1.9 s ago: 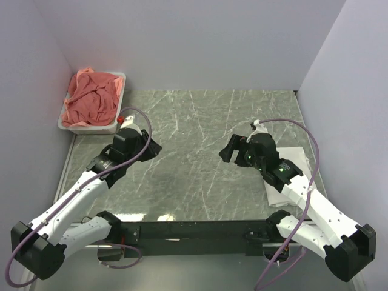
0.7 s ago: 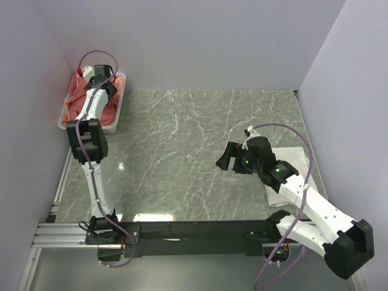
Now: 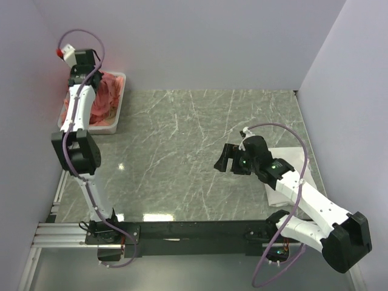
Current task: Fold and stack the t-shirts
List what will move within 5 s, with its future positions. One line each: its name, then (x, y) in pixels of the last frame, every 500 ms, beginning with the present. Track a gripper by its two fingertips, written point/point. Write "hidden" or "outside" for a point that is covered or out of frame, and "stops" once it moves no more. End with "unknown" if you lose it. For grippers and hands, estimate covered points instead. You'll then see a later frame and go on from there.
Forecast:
dark red t-shirt: (93, 96) (101, 94) (145, 118) (188, 141) (195, 145) (195, 145) (195, 145) (203, 141) (215, 136) (233, 137) (240, 145)
robot's left gripper: (94, 78)/(94, 78) (91, 46)/(91, 46) (151, 50)/(151, 50) (156, 136)/(166, 130) (155, 149)/(163, 144) (119, 130)/(124, 122) (119, 130)/(125, 122) (130, 136)/(135, 129) (176, 158)/(183, 153) (193, 153)/(199, 149) (196, 133)/(205, 130)
robot's right gripper: (215, 166)/(231, 168) (215, 161)/(231, 162) (217, 151)/(233, 153) (223, 154)/(239, 157) (202, 159)/(217, 160) (155, 154)/(169, 151) (164, 152)/(168, 150) (193, 109)/(193, 109) (231, 85)/(231, 85) (271, 82)/(271, 82) (267, 101)/(267, 101)

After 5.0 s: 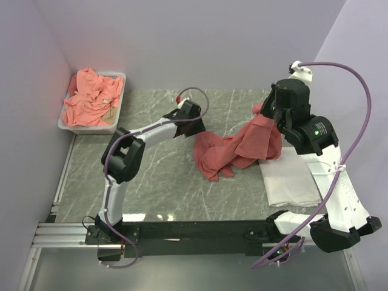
dark red t-shirt: (240, 145) (240, 148) (239, 148) (224, 142) (204, 133) (185, 126) (186, 133) (189, 133) stops
robot's left gripper: (195, 134)/(204, 130) (196, 134)/(205, 133) (202, 133)/(202, 133) (158, 92)/(158, 92) (108, 52)/(108, 52) (121, 57)/(121, 57) (130, 88)/(138, 81) (129, 142)/(136, 136) (134, 153)/(140, 147) (137, 135)/(137, 135) (133, 116)/(133, 116)
robot's right gripper: (267, 100)/(267, 100) (265, 109)/(265, 109) (262, 111)/(262, 111) (251, 83)/(251, 83) (263, 86)/(263, 86) (257, 103)/(257, 103) (248, 120)/(251, 122) (256, 127)/(264, 133) (254, 137)/(263, 143) (252, 142)/(260, 148) (251, 135)/(255, 139)

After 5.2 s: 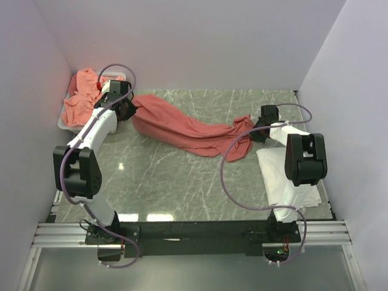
dark red t-shirt: (189, 129) (190, 126) (187, 131) (185, 138) (185, 138) (185, 138) (181, 138) (171, 143) (169, 146) (169, 146) (175, 143)
robot's left gripper: (132, 113)/(132, 113) (128, 110)/(128, 110) (125, 116)/(131, 111) (130, 159)/(136, 153) (139, 169)/(146, 163) (140, 173)/(147, 167) (137, 165)/(137, 165) (107, 152)/(107, 152) (109, 152)/(109, 152) (110, 151)/(110, 151) (110, 149)/(110, 149)
robot's right gripper: (251, 138)/(251, 138) (262, 118)/(262, 118) (263, 114)/(263, 114) (252, 135)/(255, 137) (252, 133)/(255, 135) (252, 133)/(255, 135) (251, 133)/(254, 135) (241, 144)/(245, 146) (241, 156)/(248, 160) (236, 164)/(242, 168) (238, 160)/(238, 160)

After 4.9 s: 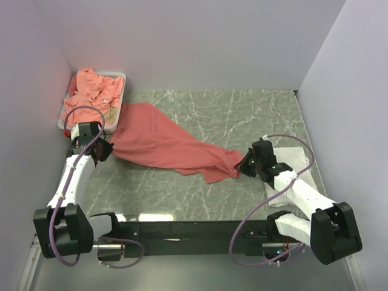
dark red t-shirt: (169, 146) (191, 136) (189, 136) (186, 136) (189, 103) (193, 78) (192, 117) (194, 130) (197, 134) (199, 140) (199, 140)
folded white t-shirt: (289, 176) (289, 176) (289, 176) (289, 176) (289, 176) (289, 176) (289, 176) (290, 177) (294, 179) (300, 183) (303, 184)
robot's left gripper: (110, 151)/(110, 151) (93, 112)/(93, 112) (66, 90)/(66, 90) (88, 67)/(88, 67) (98, 26)/(98, 26) (106, 73)/(106, 73) (121, 139)/(121, 139) (123, 149)/(123, 149) (125, 157)/(125, 157) (126, 168)/(126, 168) (127, 167)/(127, 167)
robot's right gripper: (235, 167)/(235, 167) (262, 117)/(262, 117) (303, 96)/(303, 96) (281, 68)/(281, 68) (263, 30)/(263, 30) (257, 87)/(257, 87) (246, 146)/(246, 146) (253, 159)/(253, 159) (264, 164)/(264, 164) (264, 166)/(268, 172) (255, 171)/(264, 181)

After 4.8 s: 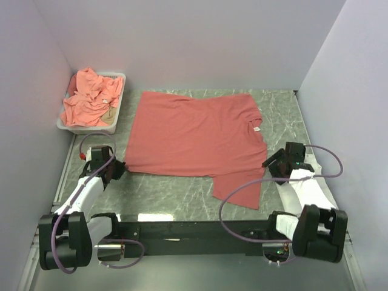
dark red t-shirt: (199, 140) (199, 140) (199, 140) (199, 140) (199, 141) (197, 142) (196, 137) (195, 131) (194, 128) stops
robot's left gripper: (126, 167)/(126, 167) (128, 167)/(128, 167) (128, 168)/(128, 168) (128, 168)/(128, 168) (127, 169)/(127, 169) (122, 171)/(122, 171) (128, 147)/(128, 147) (130, 142)/(130, 142) (130, 136)/(130, 136) stops
robot's right gripper: (263, 166)/(272, 177) (246, 184)/(256, 193) (250, 196)/(260, 205) (252, 202)/(252, 202) (255, 192)/(255, 192) (258, 191)/(258, 191) (244, 155)/(244, 155) (250, 134)/(250, 134) (249, 127)/(249, 127) (249, 120)/(249, 120) (253, 118)/(253, 118)

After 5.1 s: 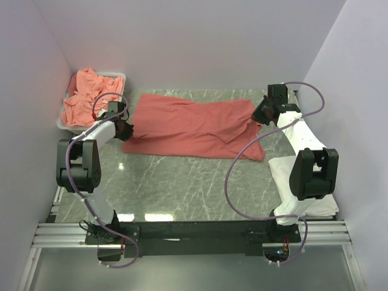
robot's left gripper: (131, 136)/(131, 135) (128, 135)/(134, 126) (127, 155)/(132, 148) (128, 153)/(132, 146) (128, 153)/(132, 147) (128, 151)/(132, 145) (127, 154)/(131, 147) (123, 158)/(127, 152) (123, 154)/(127, 148) (124, 151)/(126, 149) (125, 149)/(126, 149)
robot's right gripper: (253, 118)/(253, 118) (249, 121)/(254, 124) (236, 135)/(245, 140) (226, 139)/(232, 143) (224, 142)/(226, 143) (219, 125)/(219, 125) (213, 124)/(220, 127) (233, 125)/(242, 129) (252, 151)/(259, 157) (256, 158)/(264, 164) (259, 159)/(263, 163)

